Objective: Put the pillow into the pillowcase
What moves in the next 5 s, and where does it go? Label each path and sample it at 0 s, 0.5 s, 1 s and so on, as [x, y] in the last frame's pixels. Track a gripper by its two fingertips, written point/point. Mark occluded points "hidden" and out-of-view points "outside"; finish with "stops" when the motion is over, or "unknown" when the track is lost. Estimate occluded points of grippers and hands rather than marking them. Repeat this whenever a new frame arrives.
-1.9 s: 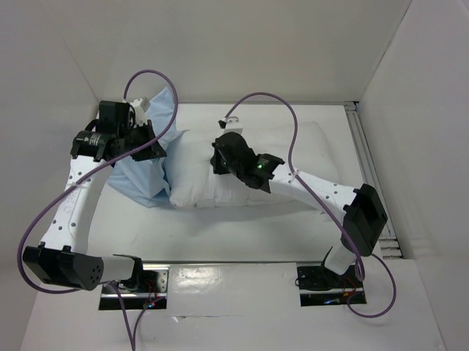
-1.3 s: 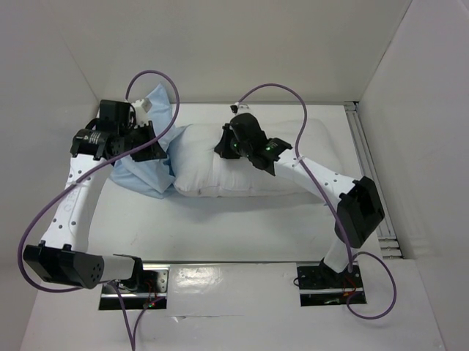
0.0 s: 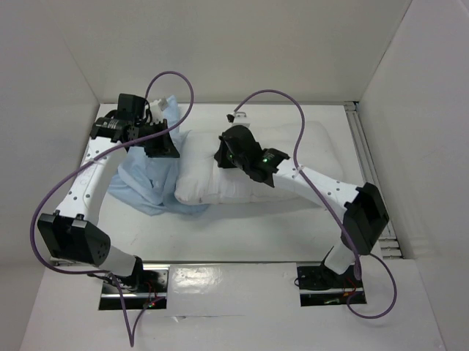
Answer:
white pillow: [256, 165] [255, 163] [255, 162] [255, 161] [255, 159] [256, 151] [255, 154] [256, 163] [255, 168] stops
light blue pillowcase: [149, 162] [144, 152] [141, 146] [141, 144] [141, 143] [146, 144] [142, 150] [141, 159] stops
robot's left gripper: [179, 155]/[179, 155] [166, 149]/[188, 145] [150, 190]/[164, 182] [168, 198]/[178, 188] [176, 188]/[176, 188] [173, 189]/[173, 189] [168, 177]/[168, 177] [167, 166]/[167, 166] [165, 192]/[165, 192] [162, 186]/[162, 186] [160, 184]/[160, 184]
robot's right gripper: [218, 156]/[218, 156] [213, 156]/[213, 156] [214, 154]/[214, 154] [214, 154]/[214, 154] [214, 150]/[214, 150] [221, 130]/[221, 130] [218, 144]/[218, 144] [219, 163]/[219, 163] [216, 184]/[235, 176] [186, 170]/[206, 152] [205, 173]/[205, 173]

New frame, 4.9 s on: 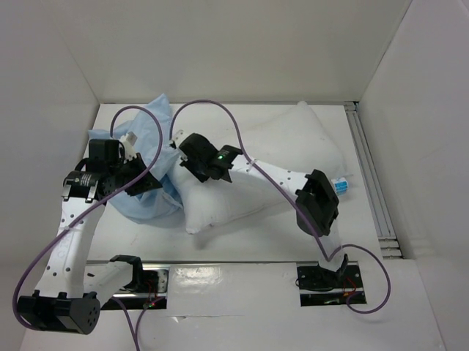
white pillow: [254, 168] [253, 174] [245, 164] [254, 151] [256, 151] [254, 152] [252, 152] [251, 152] [251, 152] [255, 158] [256, 157]
light blue pillowcase: [140, 162] [141, 162] [137, 162] [139, 153] [139, 154] [139, 156] [140, 158] [141, 159] [141, 159] [146, 165] [151, 177]
robot's left gripper: [160, 185]/[160, 185] [162, 180]/[162, 180] [163, 186]/[163, 186] [165, 189]/[165, 189] [171, 192]/[171, 192] [169, 197]/[169, 197] [168, 187]/[184, 185] [157, 167]/[177, 161] [172, 161]/[172, 161] [181, 123]/[181, 123] [199, 135]/[199, 135]
robot's right gripper: [200, 172]/[200, 172] [204, 184]/[204, 184] [186, 153]/[186, 153] [200, 130]/[200, 130] [197, 136]/[197, 136] [197, 128]/[197, 128] [189, 146]/[189, 146] [191, 145]/[191, 145] [192, 146]/[192, 146] [195, 158]/[195, 158] [196, 152]/[196, 152]

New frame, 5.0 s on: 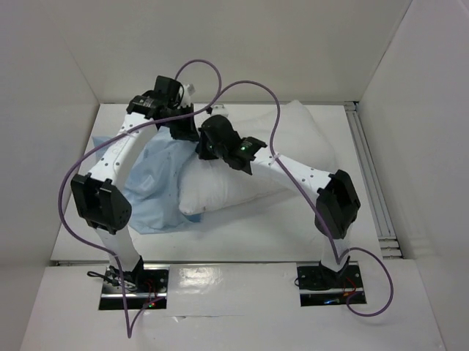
white pillow: [256, 157] [260, 155] [262, 154] [262, 153] [262, 151] [261, 151] [262, 154] [261, 159] [260, 160] [257, 162] [254, 169]
light blue pillowcase: [152, 178] [153, 174] [152, 170] [152, 170] [152, 164] [151, 163] [152, 162] [152, 173] [152, 180] [152, 180] [158, 169]
robot's left gripper: [199, 140]/[199, 140] [184, 129]/[202, 127] [166, 186]/[184, 180] [182, 184]/[182, 184] [182, 188]/[182, 188] [183, 173]/[183, 173] [189, 159]/[189, 159] [179, 164]/[196, 158] [172, 143]/[189, 136] [187, 146]/[187, 146] [211, 124]/[211, 124]
robot's right gripper: [199, 149]/[199, 149] [203, 146]/[203, 146] [203, 145]/[203, 145] [202, 144]/[202, 144] [200, 135]/[200, 135] [197, 137]/[197, 137] [197, 145]/[197, 145] [191, 156]/[200, 157] [210, 148]/[235, 148] [278, 141]/[302, 147] [277, 154]/[277, 154]

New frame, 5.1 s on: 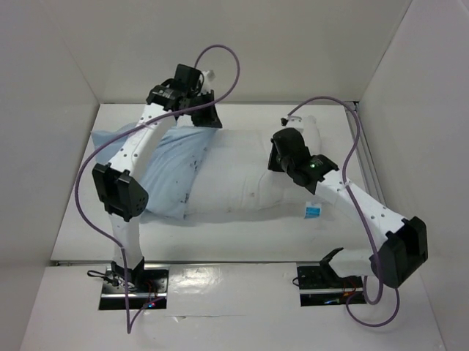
white pillow: [253, 170] [254, 184] [255, 185] [256, 186] [256, 186] [256, 186] [253, 185] [249, 175] [247, 168] [246, 167] [244, 173]
light blue pillowcase: [160, 167] [160, 144] [158, 144] [156, 143] [156, 143] [156, 143] [156, 143] [154, 144] [152, 147] [152, 150] [152, 160]
robot's left gripper: [222, 126]/[222, 126] [236, 140]/[251, 141] [166, 122]/[188, 120] [157, 215]/[179, 208] [151, 212]/[169, 203] [161, 200]/[161, 200] [170, 194]/[170, 194] [190, 182]/[190, 182] [205, 179]/[205, 179] [208, 173]/[208, 173] [194, 168]/[210, 167]
robot's right gripper: [272, 159]/[272, 159] [273, 173]/[273, 173] [249, 144]/[276, 143] [218, 175]/[242, 164] [222, 182]/[246, 169] [227, 183]/[250, 170] [223, 188]/[241, 179] [228, 166]/[228, 166] [231, 154]/[231, 154] [229, 151]/[229, 151] [218, 157]/[237, 156]

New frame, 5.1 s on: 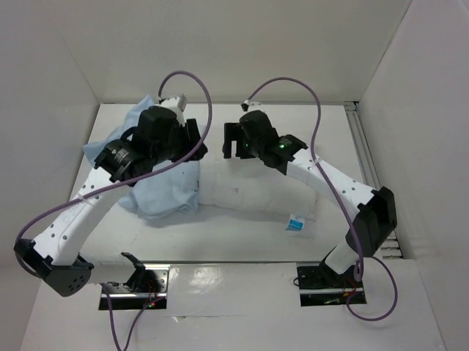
white pillow: [243, 174] [242, 174] [237, 173] [229, 166] [222, 183] [223, 183] [224, 183] [231, 179] [235, 177] [235, 174] [236, 171]
light blue pillowcase: [152, 162] [151, 162] [147, 163] [143, 161] [141, 164] [141, 164] [143, 160] [163, 153] [183, 144] [179, 135] [177, 132]
robot's left gripper: [192, 150]/[207, 149] [195, 137]/[213, 137] [195, 135]/[195, 135] [240, 127]/[240, 127] [239, 127]/[244, 127] [176, 146]/[198, 148] [190, 136]/[190, 136] [246, 148]/[246, 148] [250, 138]/[250, 138] [212, 134]/[238, 138] [162, 189]/[187, 184]
robot's right gripper: [224, 149]/[248, 147] [295, 140]/[319, 149] [287, 164]/[291, 166] [275, 149]/[275, 149] [270, 173]/[270, 173] [274, 173]/[274, 173] [274, 173]/[274, 173] [278, 141]/[278, 141] [279, 173]/[279, 173] [269, 169]/[289, 175] [268, 152]/[293, 157]

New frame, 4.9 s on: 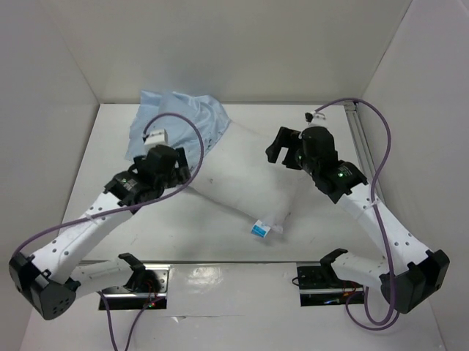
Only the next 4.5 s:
white pillow: [236, 171] [236, 171] [235, 171] [236, 164] [235, 156] [236, 151] [245, 167] [240, 169] [239, 155] [239, 151]
light blue pillowcase: [177, 132] [177, 132] [177, 132] [178, 129] [181, 126] [184, 126] [181, 156] [164, 145] [162, 137] [162, 131]
robot's left gripper: [160, 176]/[186, 171] [164, 190]/[187, 183] [169, 184]/[183, 180] [165, 180]/[182, 174] [190, 166]/[190, 166] [247, 155]/[247, 155] [231, 161]/[231, 161] [240, 128]/[245, 128] [198, 96]/[217, 96] [189, 132]/[210, 133]
robot's right gripper: [268, 150]/[292, 155] [267, 177]/[291, 180] [261, 189]/[284, 192] [273, 186]/[273, 186] [276, 178]/[276, 178] [266, 166]/[266, 166] [289, 166]/[289, 166] [282, 167]/[282, 167] [311, 118]/[325, 134] [289, 133]/[309, 142]

